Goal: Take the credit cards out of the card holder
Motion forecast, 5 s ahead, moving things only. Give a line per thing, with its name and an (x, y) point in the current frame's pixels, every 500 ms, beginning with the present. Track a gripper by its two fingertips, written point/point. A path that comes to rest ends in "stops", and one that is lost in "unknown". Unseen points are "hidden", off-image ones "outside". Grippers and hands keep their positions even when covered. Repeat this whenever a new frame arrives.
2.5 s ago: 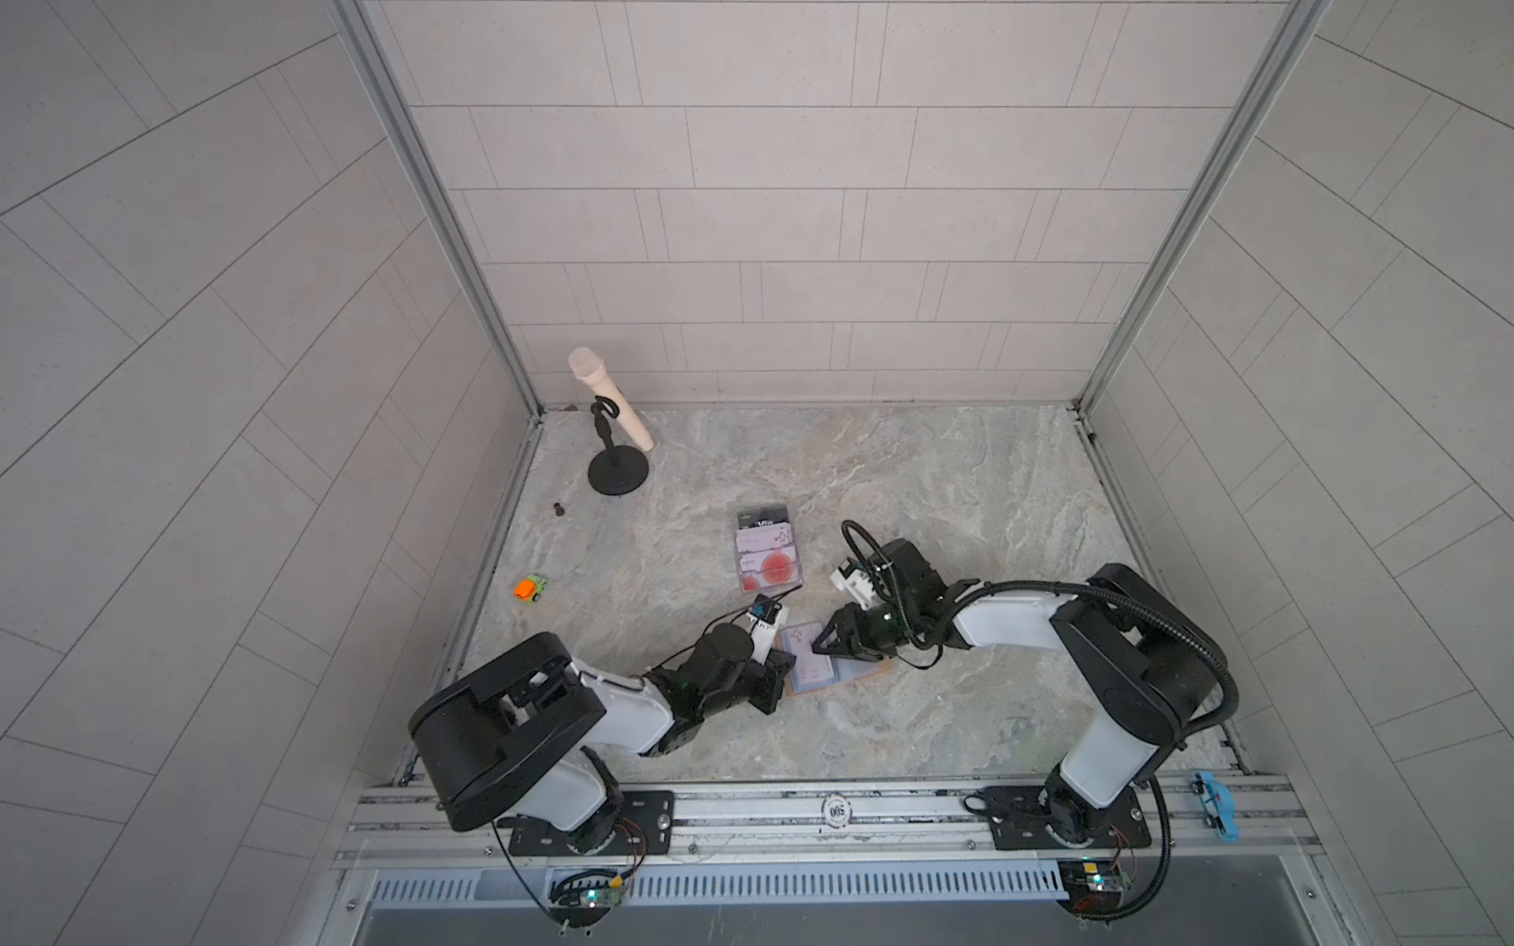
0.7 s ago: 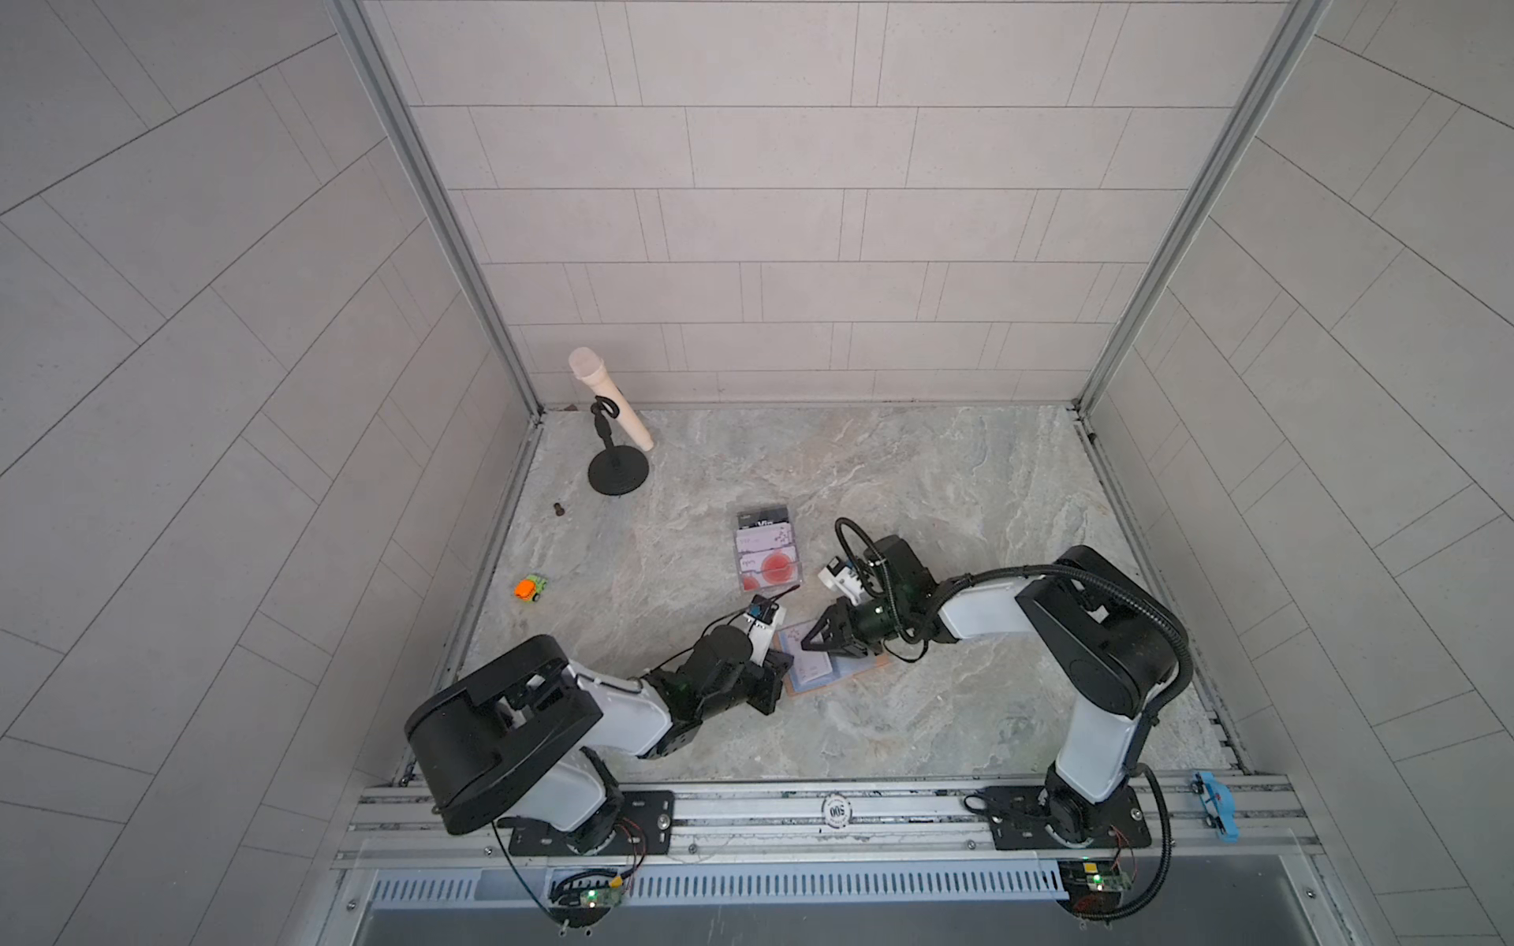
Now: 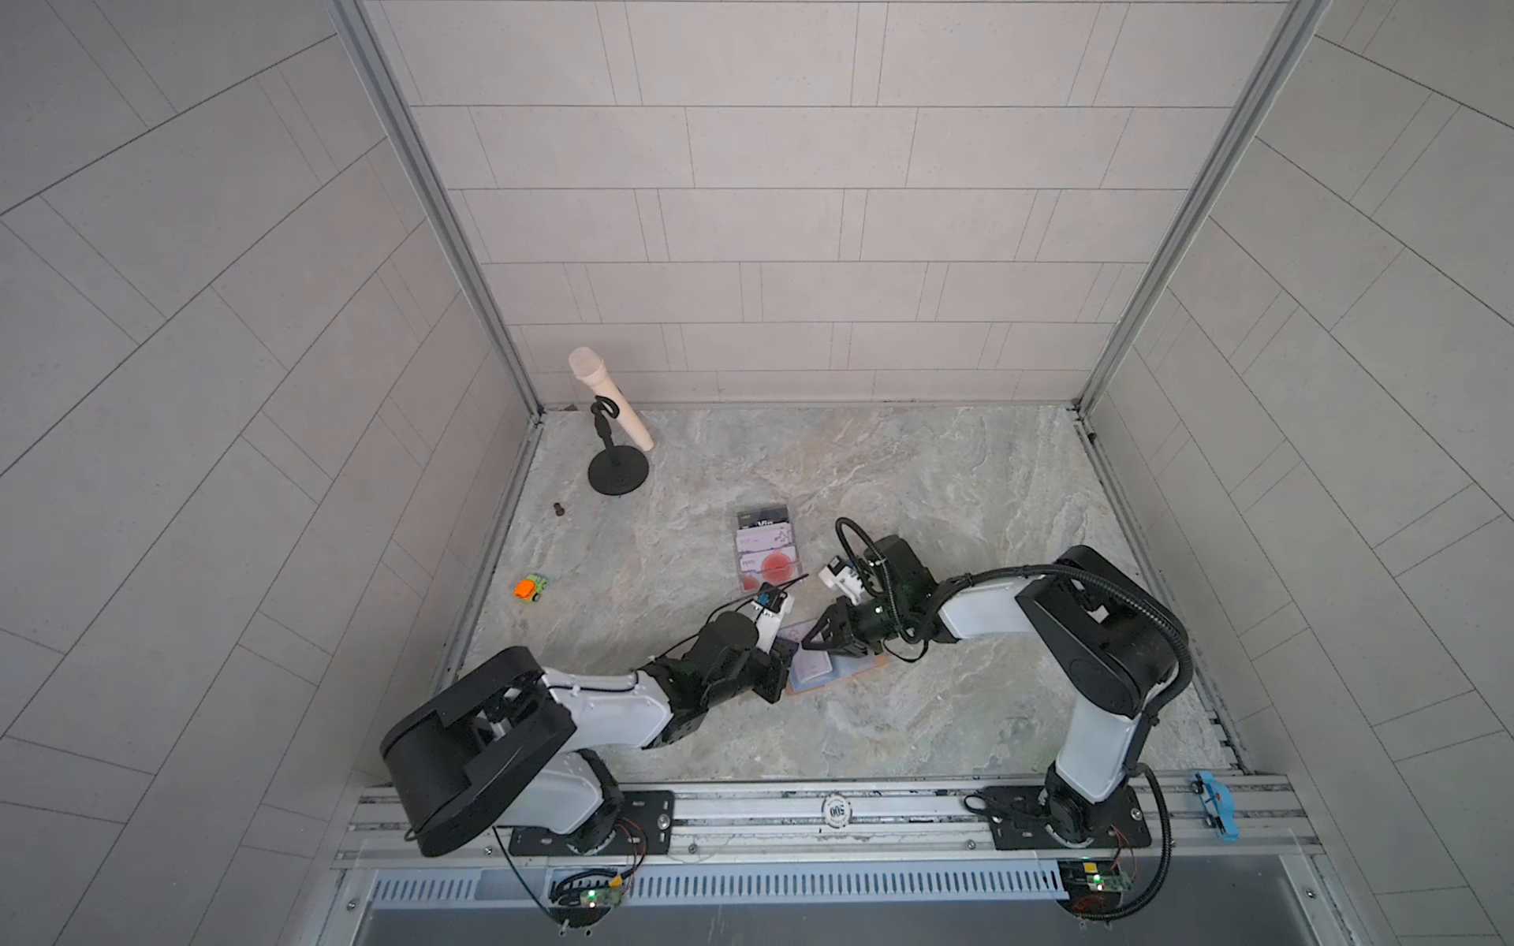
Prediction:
pale pink credit card: (807, 655) (807, 655) (812, 648) (818, 642) (829, 636) (844, 628) (850, 598) (856, 568) stops
left gripper: (795, 648)/(788, 672) (797, 650)/(788, 674) (797, 650)/(788, 674) (797, 650)/(788, 674) (797, 650)/(787, 674) (797, 646)/(790, 668) (808, 622)/(813, 640) (818, 598)/(835, 613) (828, 585)/(838, 595) (838, 573)/(842, 578) (836, 566)/(838, 571)
right gripper: (800, 643)/(804, 648) (800, 643)/(804, 648) (805, 638)/(809, 643) (812, 633)/(816, 638) (826, 630)/(829, 634) (841, 625)/(846, 630) (849, 593)/(852, 597) (856, 561)/(859, 565) stops

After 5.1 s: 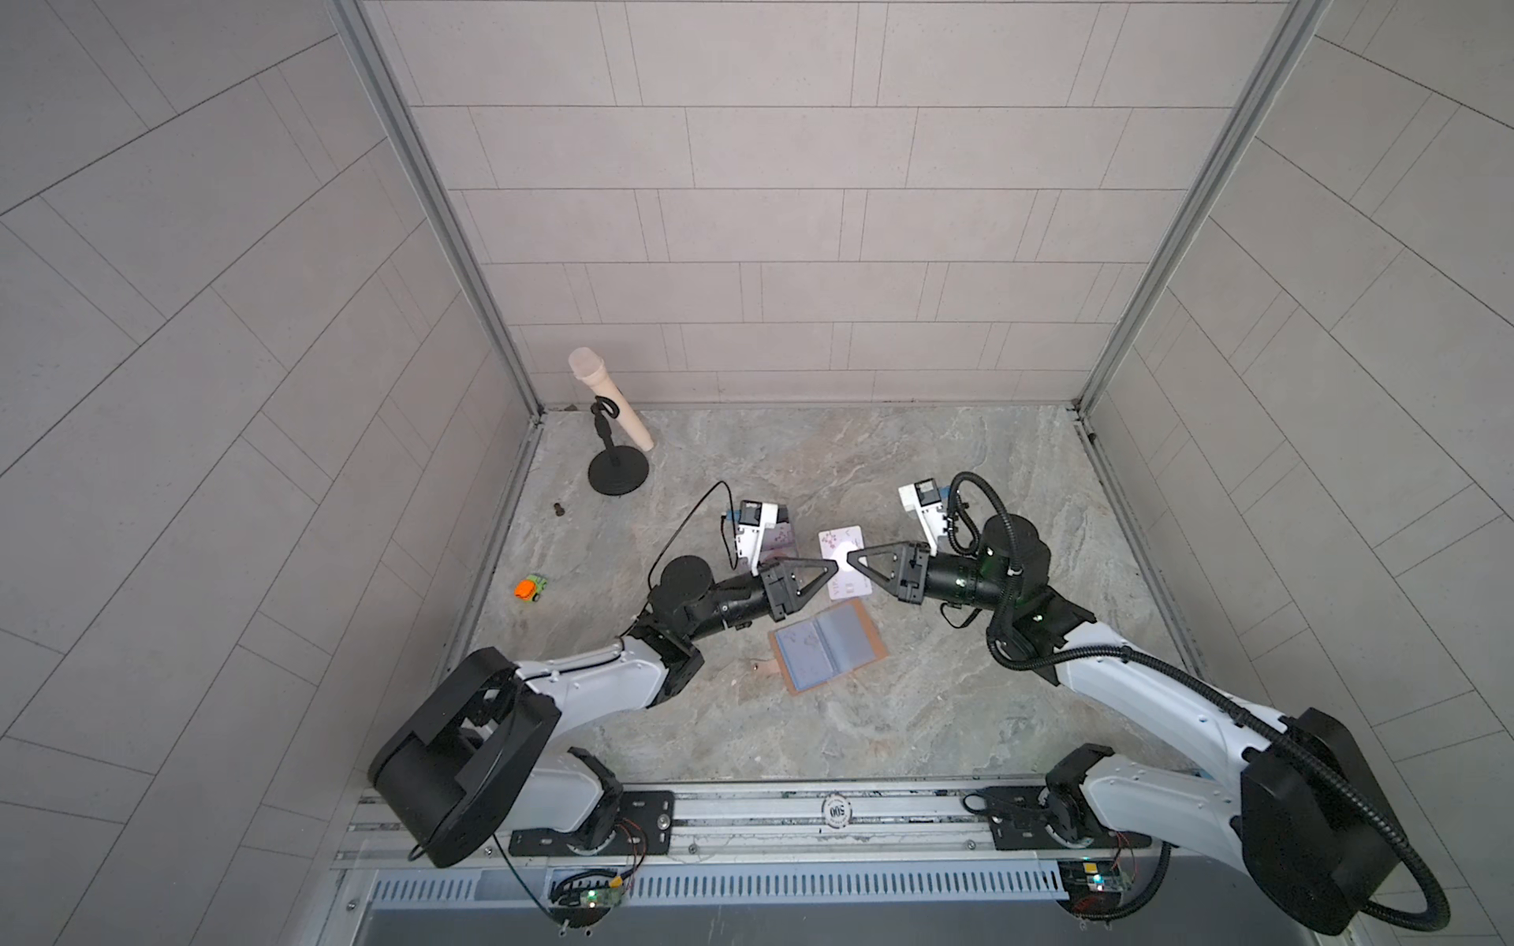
pale pink credit card: (845, 563) (845, 565) (816, 532) (776, 546) (771, 542) stops
left gripper: (835, 565)/(837, 570) (835, 568)/(837, 570) (809, 532)/(809, 537) (766, 542)/(769, 546) (763, 538)/(766, 541) (760, 534)/(765, 536) (763, 533)/(767, 535) (766, 536)/(772, 538) (764, 534)/(774, 534) (757, 523)/(781, 513) (755, 565)/(766, 572)
right gripper: (847, 556)/(849, 561) (847, 563)/(847, 570) (859, 587)/(866, 598) (878, 601)/(892, 617) (879, 601)/(893, 619) (880, 601)/(894, 620) (881, 601)/(895, 620) (882, 601)/(897, 620) (882, 601)/(897, 620) (878, 605)/(892, 624) (863, 601)/(880, 620)

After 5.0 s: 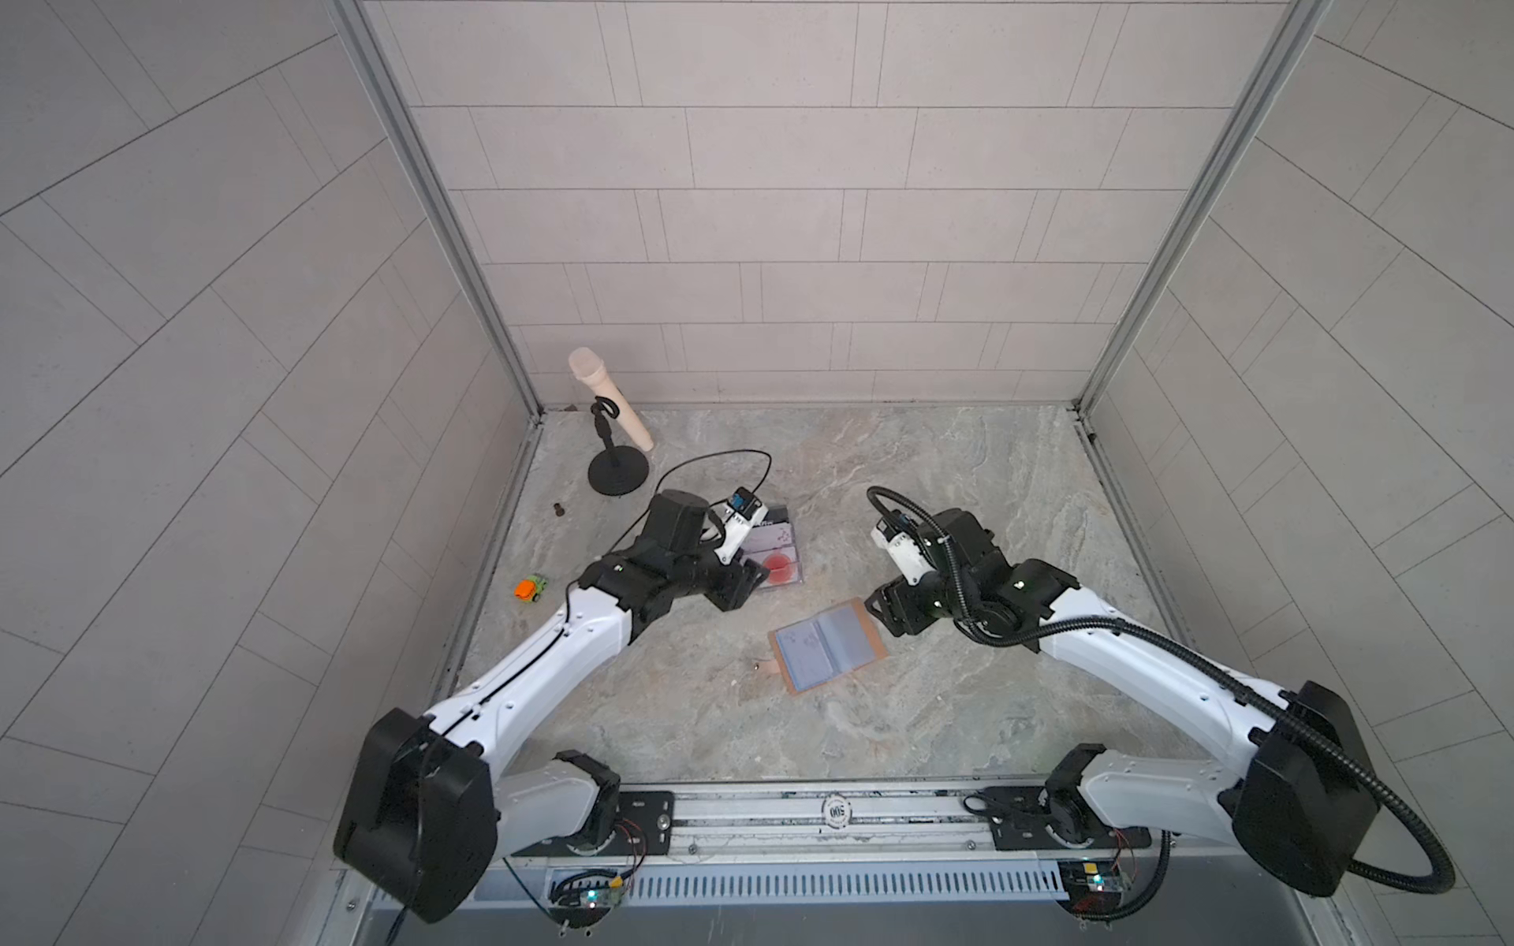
left gripper: (755, 565)/(766, 572) (762, 614)/(765, 626) (769, 655)/(762, 672) stops
right gripper: (863, 601)/(880, 620) (837, 613)/(854, 634) (814, 624)/(830, 648) (797, 629)/(814, 655) (792, 639)/(807, 665) (787, 652)/(802, 676) stops

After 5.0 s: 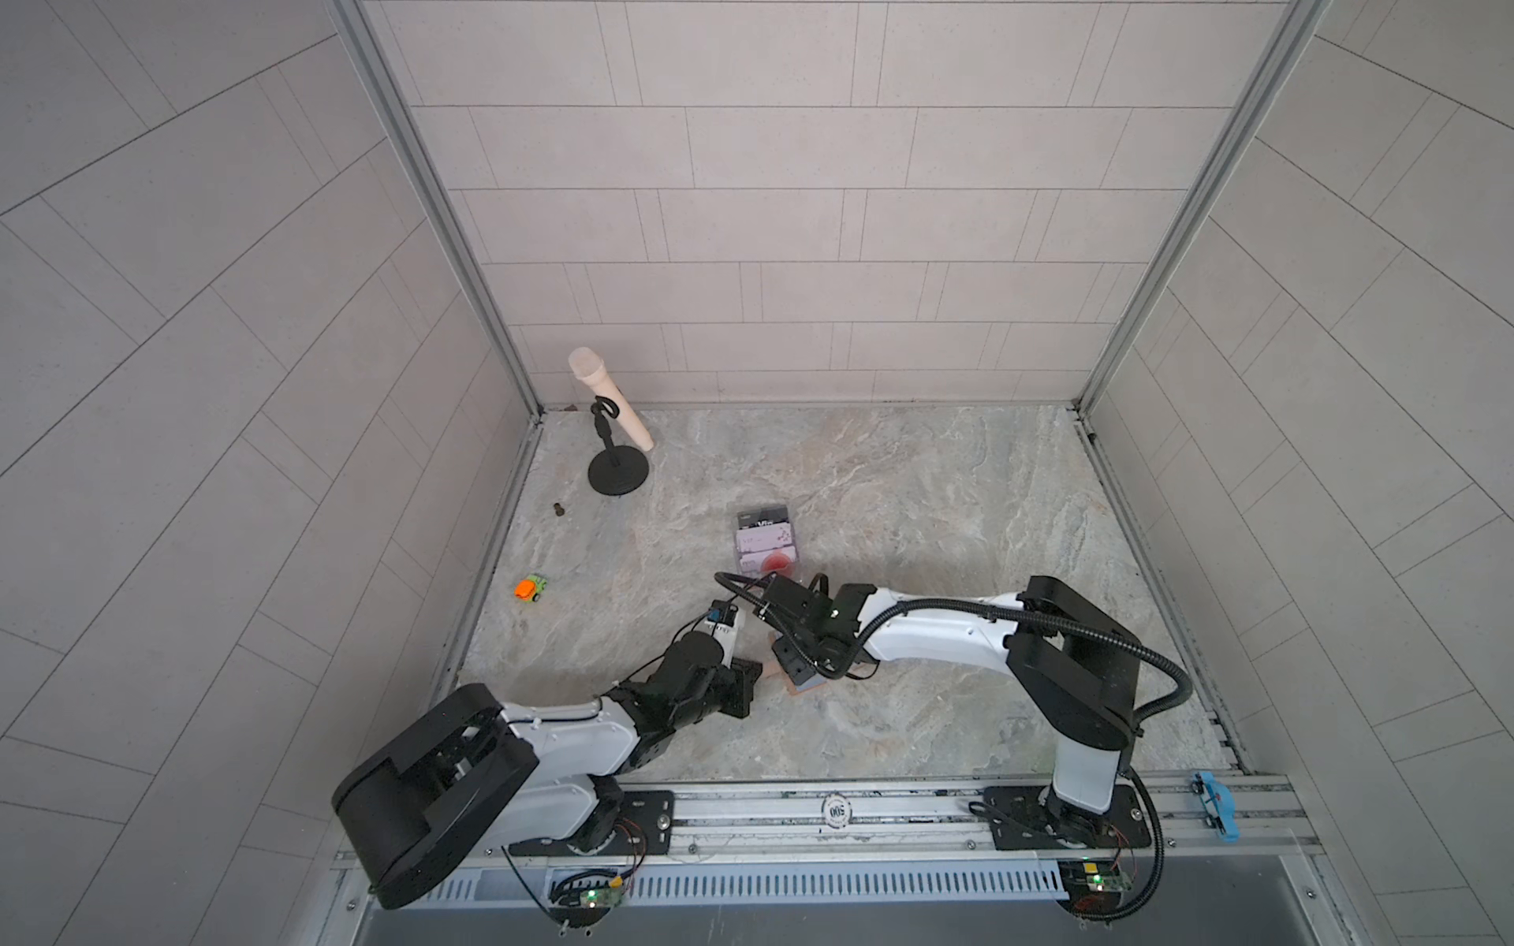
left gripper: (762, 662)/(757, 681) (762, 662)/(757, 681) (762, 662)/(757, 681) (762, 662)/(757, 681) (762, 662)/(757, 681) (766, 659)/(761, 678) (788, 646)/(778, 662) (793, 660)/(784, 674) stops
right gripper: (783, 660)/(795, 681) (784, 659)/(795, 681) (791, 653)/(804, 673) (802, 647)/(816, 666) (828, 642)/(840, 659) (852, 635)/(866, 648) (807, 650)/(821, 662) (805, 645)/(818, 655) stops

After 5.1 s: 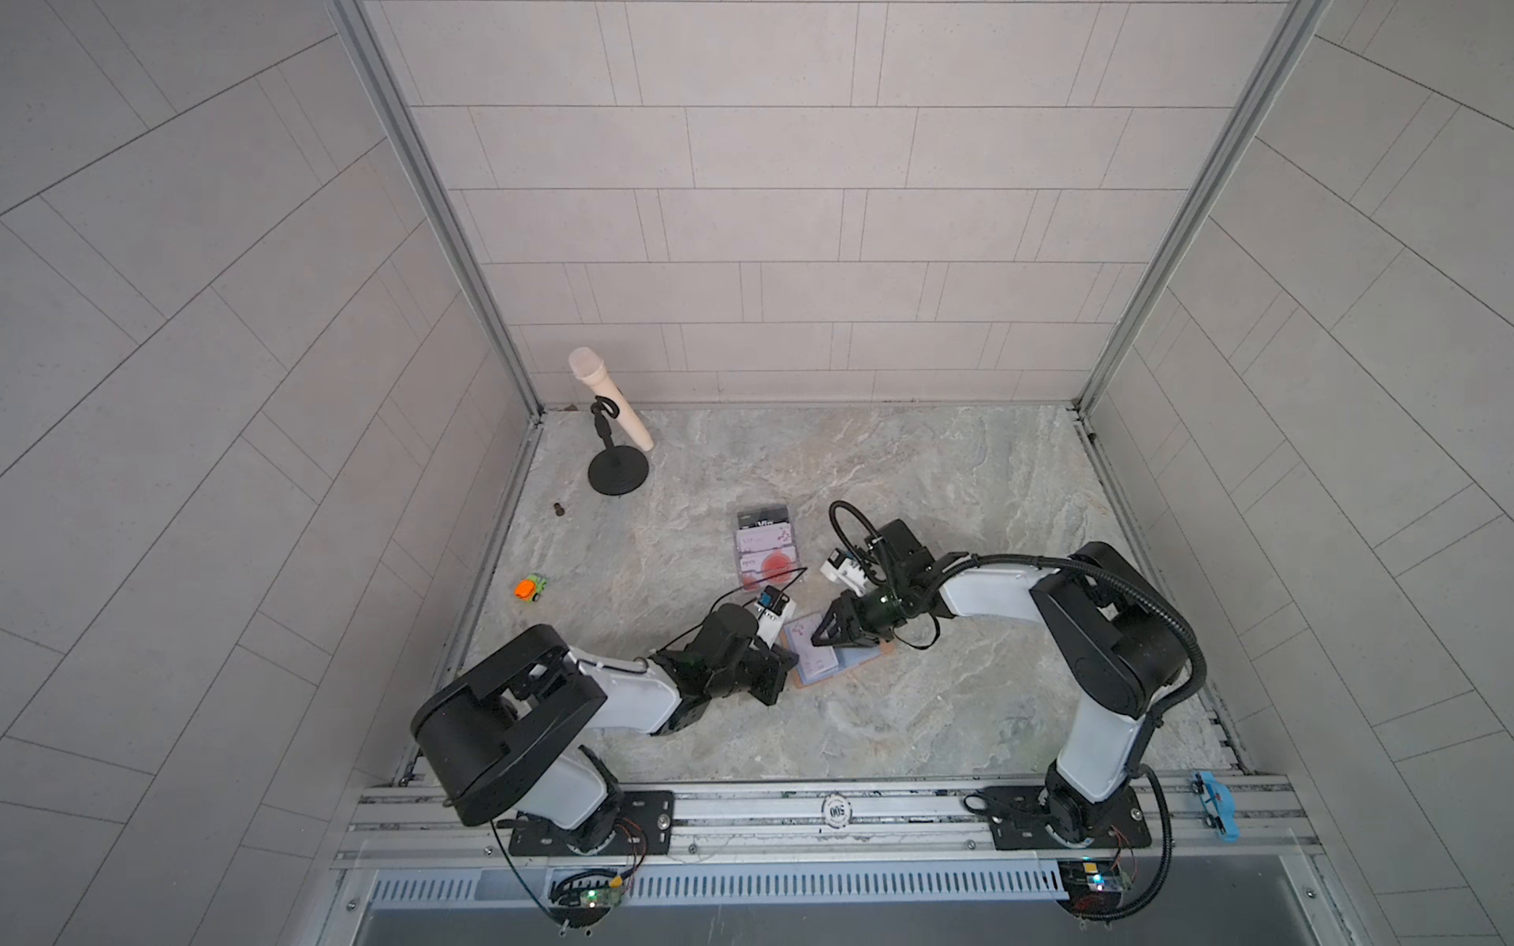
pale pink credit card: (814, 648) (811, 648) (809, 646) (809, 645) (807, 643) (808, 640) (819, 635) (836, 622) (842, 603) (840, 583) (842, 577)
left gripper: (797, 655)/(788, 672) (798, 652)/(788, 670) (800, 641)/(790, 665) (800, 641)/(790, 665) (800, 641)/(790, 665) (799, 641)/(790, 665) (797, 643)/(788, 665) (800, 646)/(789, 665) (810, 635)/(804, 649) (825, 612)/(828, 623) (835, 582)/(845, 591)
right gripper: (809, 639)/(816, 646) (809, 640)/(816, 648) (807, 639)/(814, 645) (810, 637)/(815, 641) (814, 629)/(819, 633) (818, 626)/(822, 631) (831, 623)/(834, 628) (849, 612)/(851, 617) (856, 594)/(858, 599) (855, 575)/(857, 580) (856, 570)/(859, 575)

